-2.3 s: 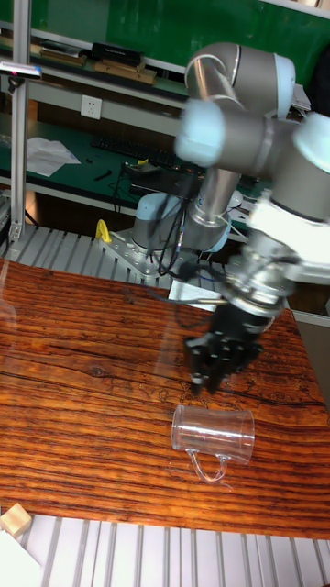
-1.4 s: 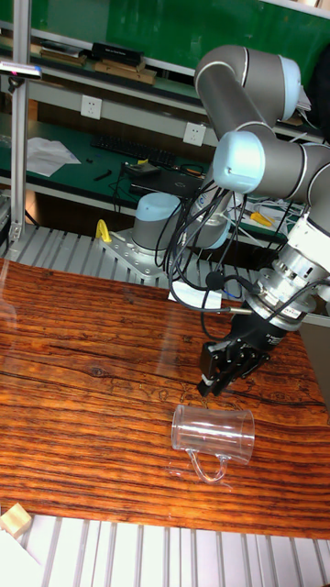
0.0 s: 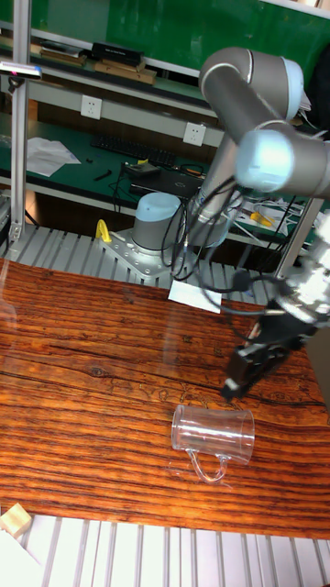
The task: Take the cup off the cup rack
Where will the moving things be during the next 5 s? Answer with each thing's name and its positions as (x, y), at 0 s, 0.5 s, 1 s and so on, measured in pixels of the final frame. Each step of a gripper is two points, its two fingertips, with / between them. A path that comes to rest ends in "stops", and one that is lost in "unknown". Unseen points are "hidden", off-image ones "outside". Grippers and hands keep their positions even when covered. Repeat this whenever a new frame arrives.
clear plastic cup with handle: (212, 437) (212, 437) (212, 437) (212, 437) (212, 437) (212, 437) (211, 437) (209, 436) (208, 436) (206, 434) (204, 434)
black two-finger gripper: (226, 399)/(237, 396) (247, 404)/(259, 402) (269, 409)/(281, 409) (264, 415)/(277, 415) (259, 423)/(271, 423) (253, 431)/(266, 431) (249, 432)/(262, 432) (244, 434)/(256, 434) (239, 435)/(251, 434) (237, 433)/(249, 432) (234, 431)/(246, 429)

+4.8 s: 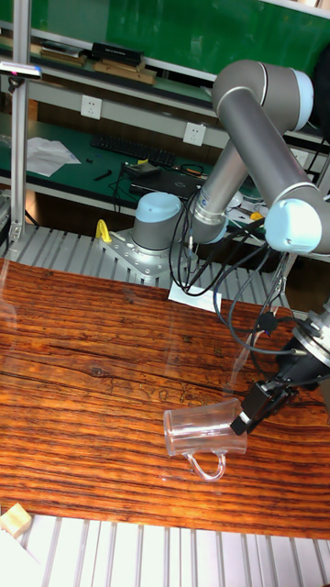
clear plastic cup with handle: (205, 434) (202, 433) (198, 432) (195, 434) (195, 437) (193, 439) (191, 439) (189, 439) (188, 440) (188, 441) (187, 443)
black two-finger gripper: (236, 431)/(247, 430) (231, 428)/(242, 426) (225, 425)/(234, 422) (220, 424)/(228, 420) (216, 426)/(223, 421) (211, 427)/(218, 422) (207, 426)/(213, 421) (202, 426)/(208, 420) (198, 426)/(204, 420) (196, 427)/(202, 421) (195, 428)/(201, 421)

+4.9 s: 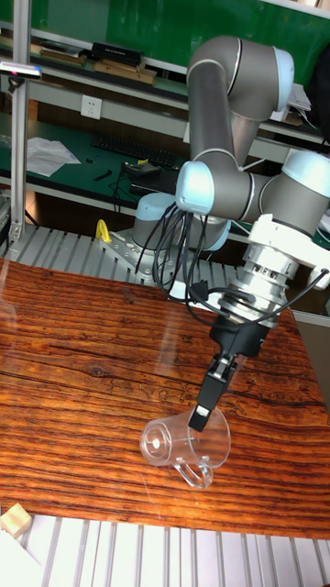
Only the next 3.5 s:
clear plastic cup with handle: (187, 443) (186, 440) (185, 437) (184, 435) (179, 432) (173, 429) (167, 424) (161, 420)
black two-finger gripper: (195, 428)/(201, 421) (192, 423)/(198, 416) (190, 418)/(195, 412) (188, 414)/(193, 407) (184, 410)/(186, 402) (182, 407)/(181, 396) (197, 406)/(198, 396) (213, 406)/(215, 397)

